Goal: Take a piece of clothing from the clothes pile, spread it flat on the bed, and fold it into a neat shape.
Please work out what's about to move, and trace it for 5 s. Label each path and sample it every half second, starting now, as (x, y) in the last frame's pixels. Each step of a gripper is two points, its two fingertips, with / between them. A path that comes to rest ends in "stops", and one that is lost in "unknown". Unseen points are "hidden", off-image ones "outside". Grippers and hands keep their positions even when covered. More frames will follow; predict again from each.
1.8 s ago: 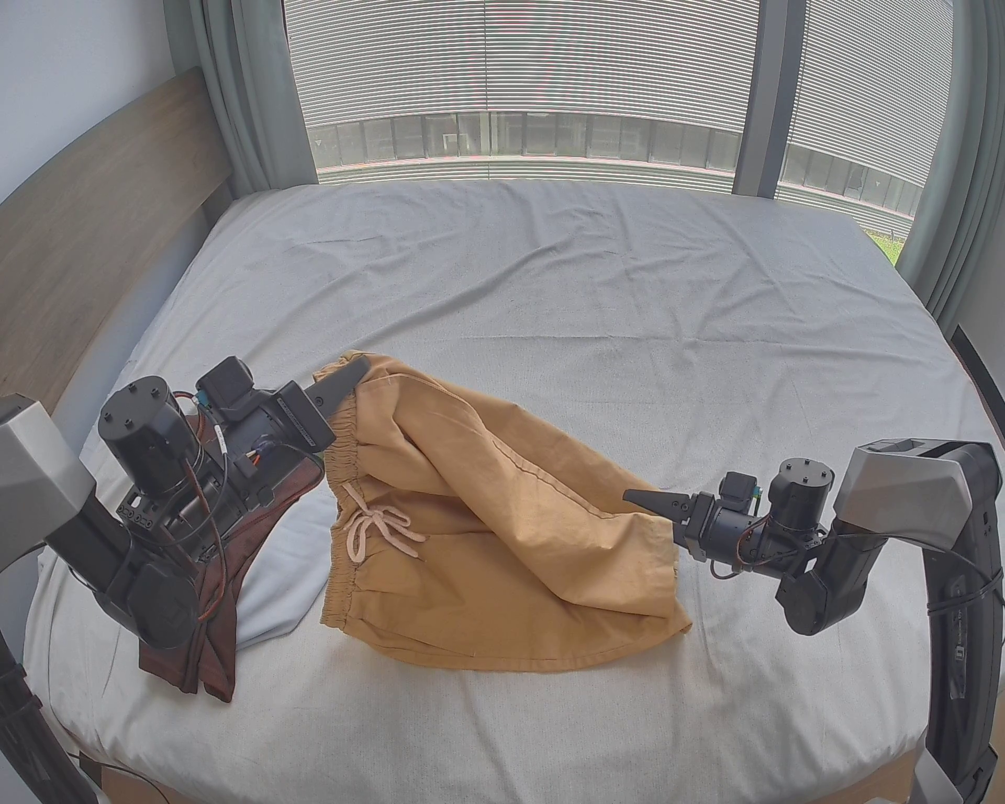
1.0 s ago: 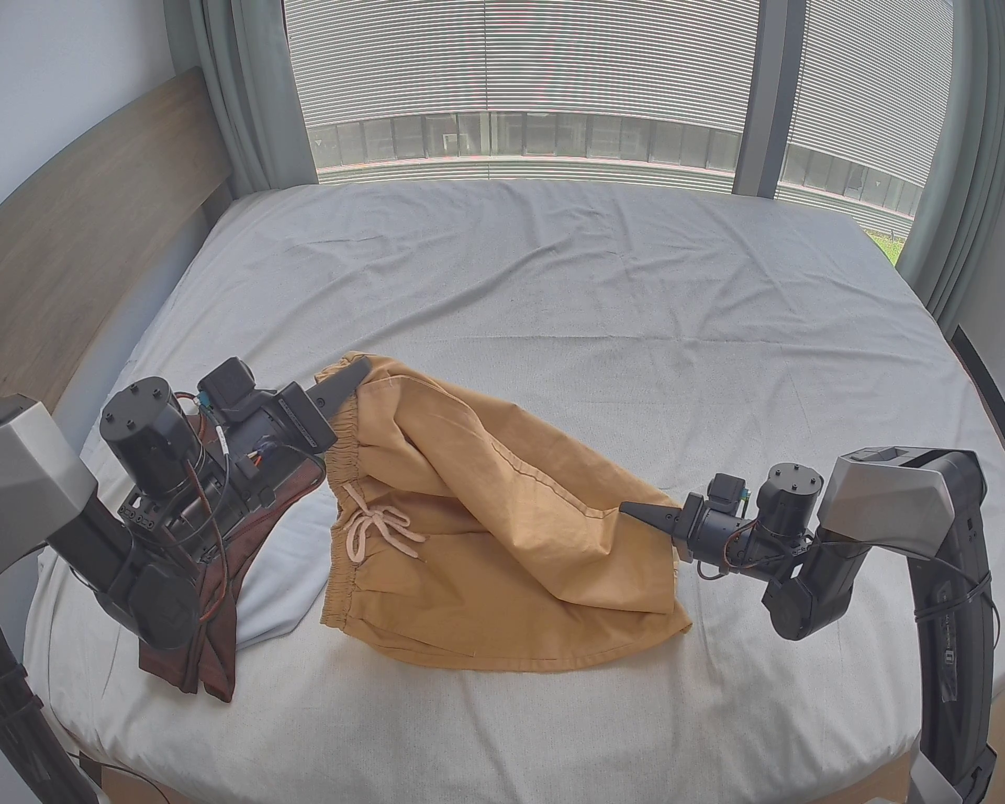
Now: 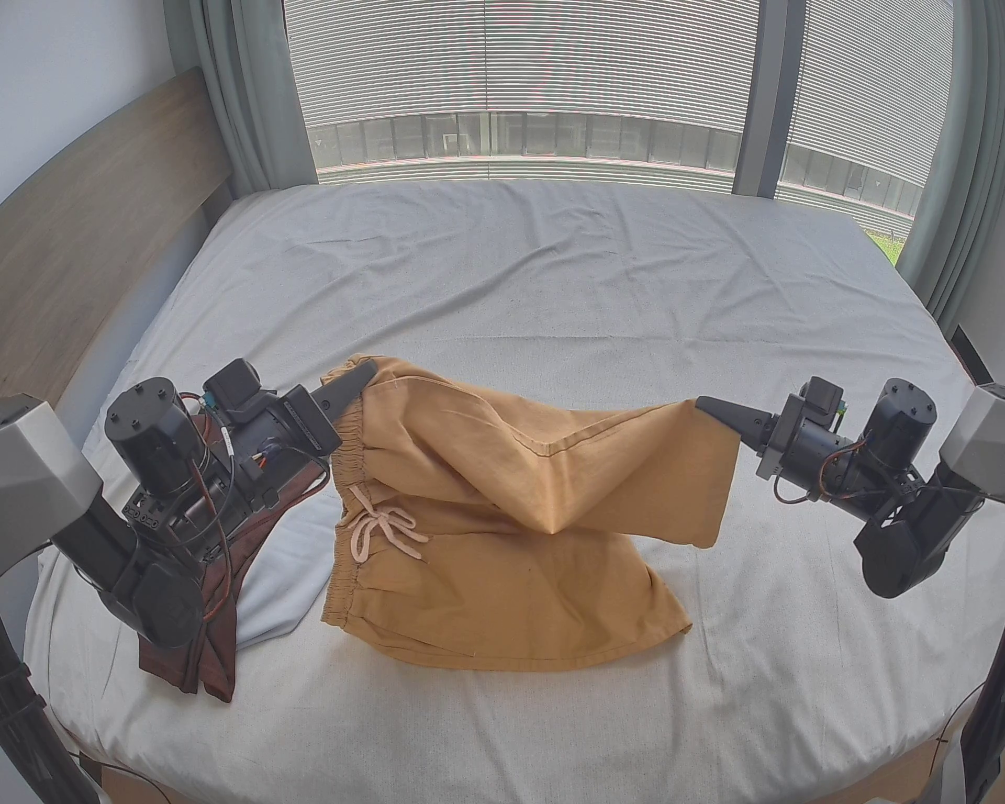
tan drawstring shorts: (510, 515) (516, 505) (521, 494) (526, 484) (526, 478) (523, 476) (519, 476) (514, 473) (508, 472) stops
robot's left gripper: (368, 365)/(371, 364) (366, 362)/(368, 360) (349, 343)/(352, 341) (338, 356)/(340, 355) (327, 363)/(330, 362) (321, 362)/(324, 361) (326, 346)/(329, 345) (315, 352)/(318, 351) (320, 334)/(322, 333) (332, 332)/(335, 330) (342, 338)/(345, 336)
robot's right gripper: (700, 398)/(700, 400) (723, 372)/(723, 374) (765, 345)/(764, 347) (781, 338)/(780, 340) (790, 333)/(790, 334) (791, 334)/(791, 336) (789, 335)/(788, 337) (770, 331)/(770, 333) (749, 324)/(749, 325) (732, 322)/(732, 323) (720, 326)/(720, 328)

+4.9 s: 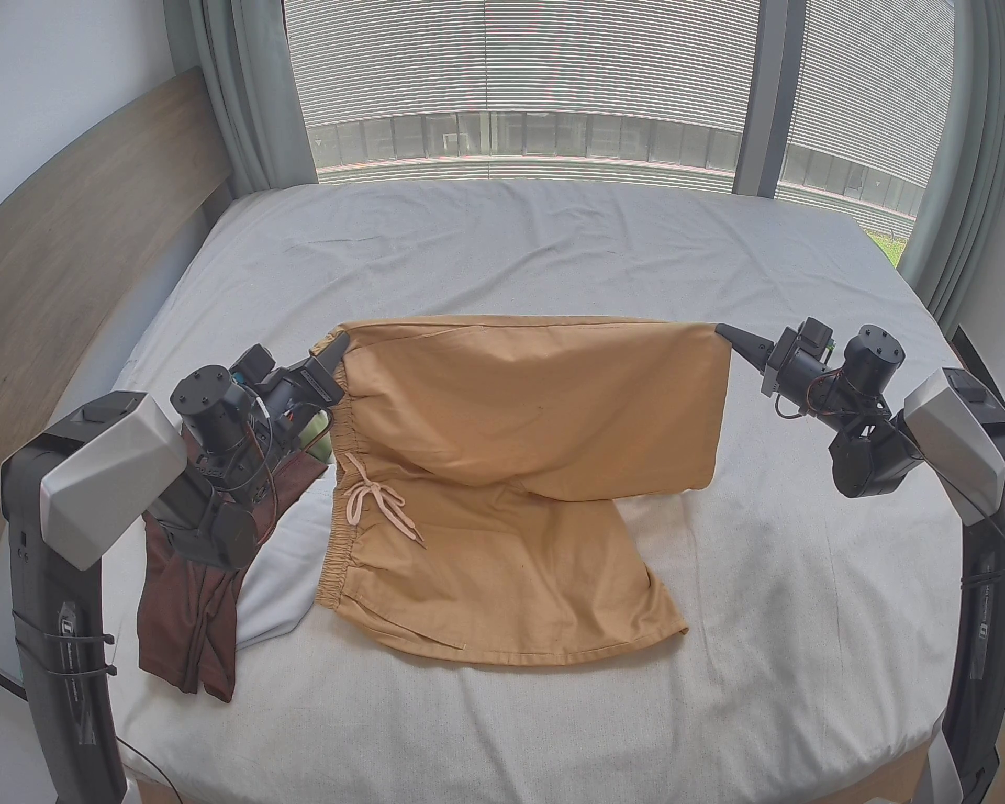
tan drawstring shorts: (509, 474) (502, 493) (494, 511) (494, 518) (495, 521) (495, 521) (495, 521) (495, 521) (495, 521) (489, 517) (483, 513)
robot's left gripper: (340, 337)/(342, 336) (349, 337)/(353, 335) (340, 364)/(382, 338) (327, 390)/(372, 359) (302, 401)/(349, 367) (315, 452)/(358, 431) (321, 470)/(365, 449) stops
robot's right gripper: (722, 325)/(722, 326) (714, 329)/(714, 330) (712, 333)/(715, 361) (717, 399)/(726, 424) (719, 447)/(730, 467) (699, 496)/(714, 511) (668, 560)/(689, 568) (662, 584)/(681, 589) (668, 592)/(669, 592) (642, 587)/(643, 587) (601, 574)/(602, 574)

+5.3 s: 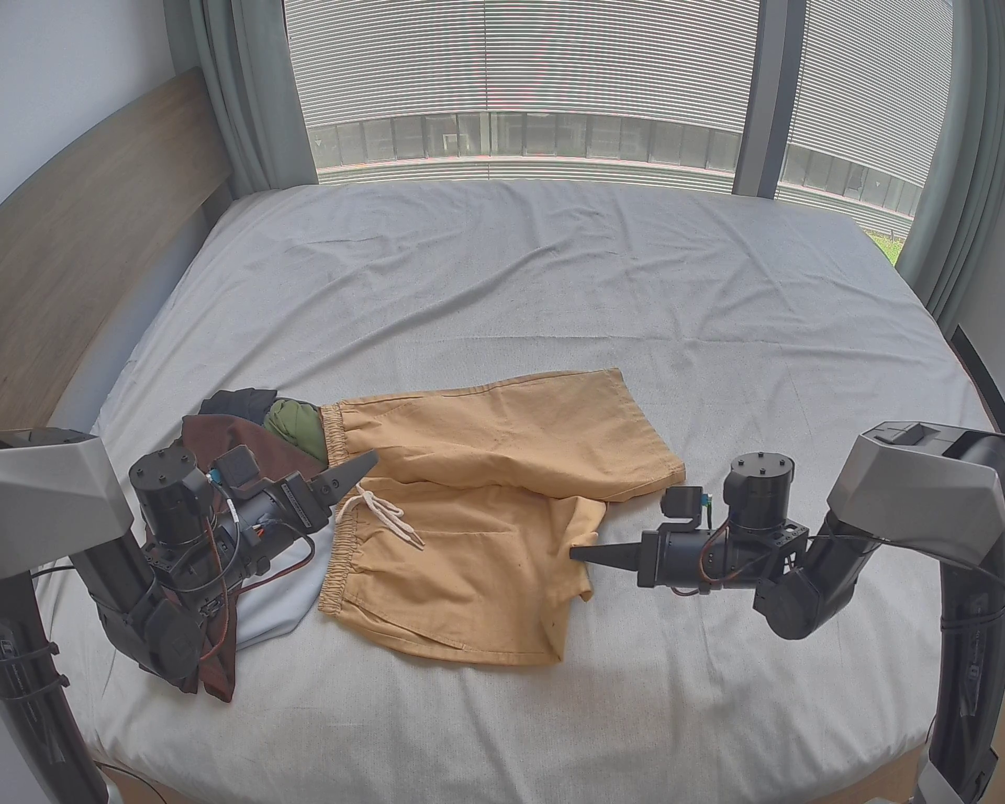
robot's right gripper: (573, 547)/(575, 547) (508, 548)/(510, 548) (478, 570)/(480, 570) (466, 569)/(507, 564) (547, 542)/(587, 548) (542, 562)/(585, 569) (513, 571)/(560, 577) (520, 565)/(568, 572) (511, 570)/(559, 577) (502, 555)/(552, 562) (519, 553)/(529, 554)

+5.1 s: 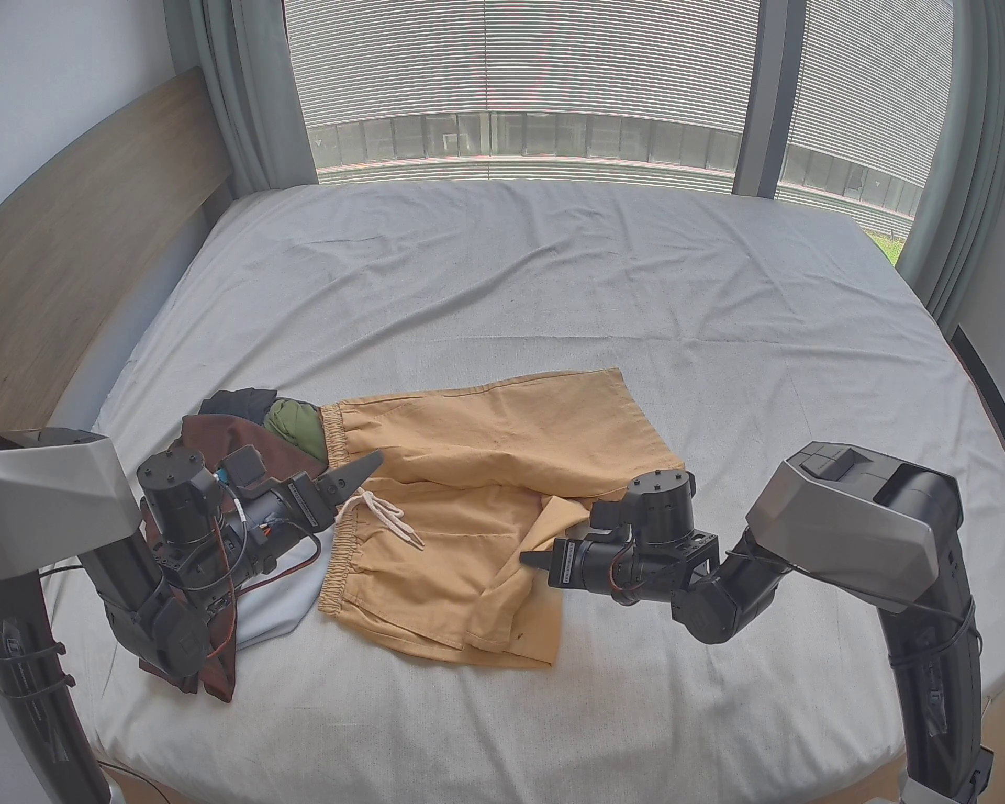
tan drawstring shorts: (474, 507) (477, 507) (480, 506) (492, 504) (498, 507) (504, 510) stops
robot's right gripper: (523, 551)/(526, 551) (559, 527)/(562, 527) (601, 507)/(604, 508) (646, 495)/(649, 495) (660, 512)/(663, 512) (649, 552)/(699, 555) (639, 572)/(685, 578) (600, 573)/(644, 583) (605, 592)/(645, 601) (639, 584)/(674, 595) (655, 576)/(688, 591)

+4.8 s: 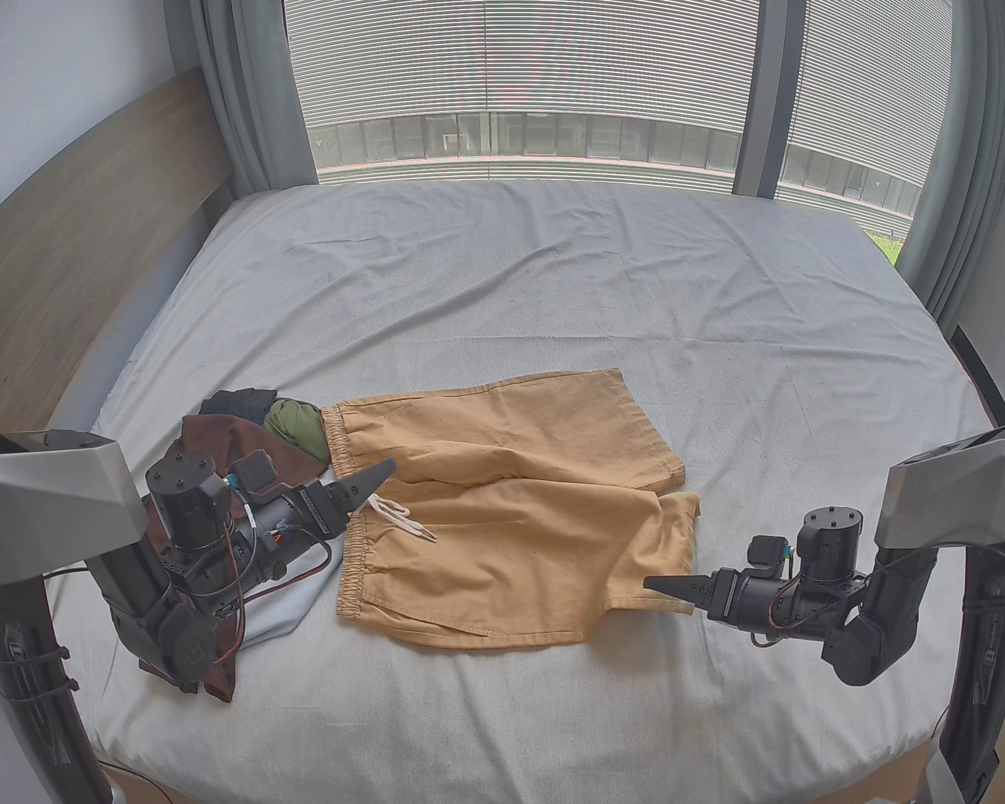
tan drawstring shorts: (509, 510) (509, 510) (510, 510) (511, 510) (512, 510) (512, 510) (513, 511) (515, 516) (514, 529) (515, 540) (515, 543)
robot's left gripper: (345, 479)/(392, 462) (346, 480)/(392, 462) (346, 481)/(392, 463) (323, 537)/(368, 518) (313, 592)/(361, 578) (329, 609)/(376, 597) (343, 604)/(376, 595) (350, 601)/(354, 600) (334, 614)/(337, 613) (336, 626)/(339, 626) (333, 629)/(337, 629)
robot's right gripper: (647, 577)/(681, 591) (659, 575)/(691, 589) (682, 581)/(684, 581) (700, 581)/(701, 582) (703, 569)/(705, 570) (709, 569)/(710, 569) (711, 569)/(713, 570) (720, 579)/(721, 580) (720, 621)/(722, 622) (722, 647)/(724, 648) (723, 655)/(725, 655)

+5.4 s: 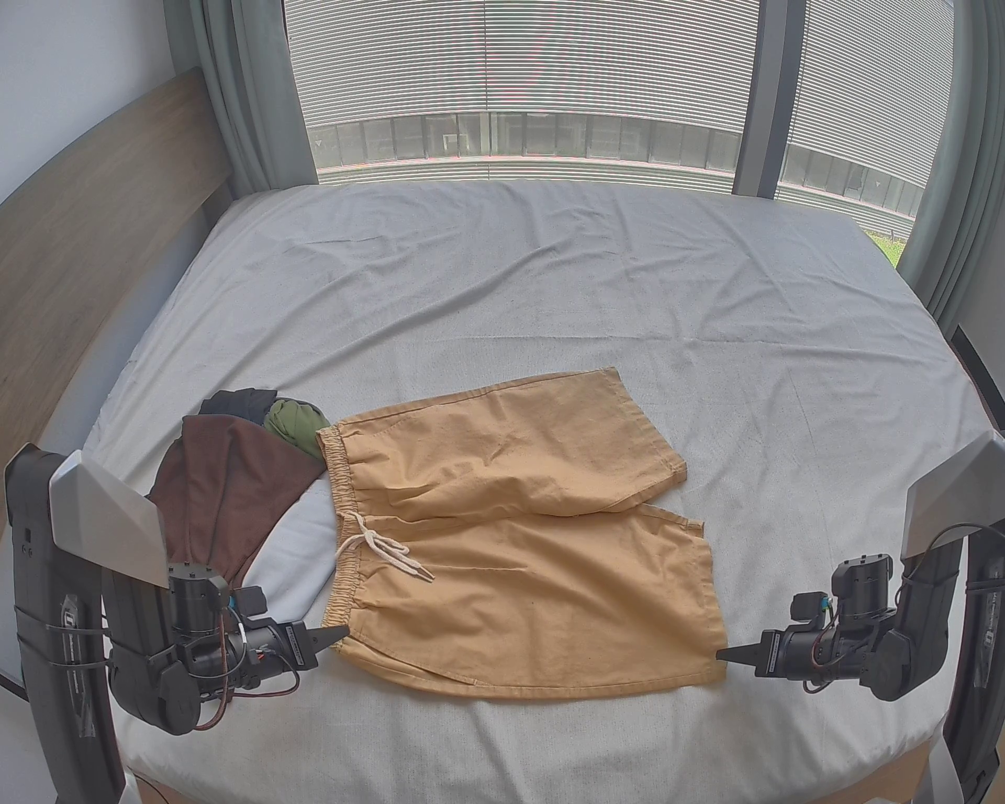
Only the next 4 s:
robot's left gripper: (329, 631)/(345, 629) (308, 614)/(356, 608) (310, 607)/(358, 601) (314, 606)/(362, 601) (314, 605)/(362, 600) (314, 604)/(362, 599) (313, 606)/(362, 601) (313, 628)/(361, 623) (325, 649)/(375, 645)
robot's right gripper: (720, 651)/(727, 652) (705, 576)/(743, 582) (685, 495)/(723, 507) (672, 503)/(710, 514) (678, 520)/(695, 525) (689, 500)/(692, 501) (689, 495)/(692, 496) (687, 489)/(726, 501) (685, 488)/(726, 498)

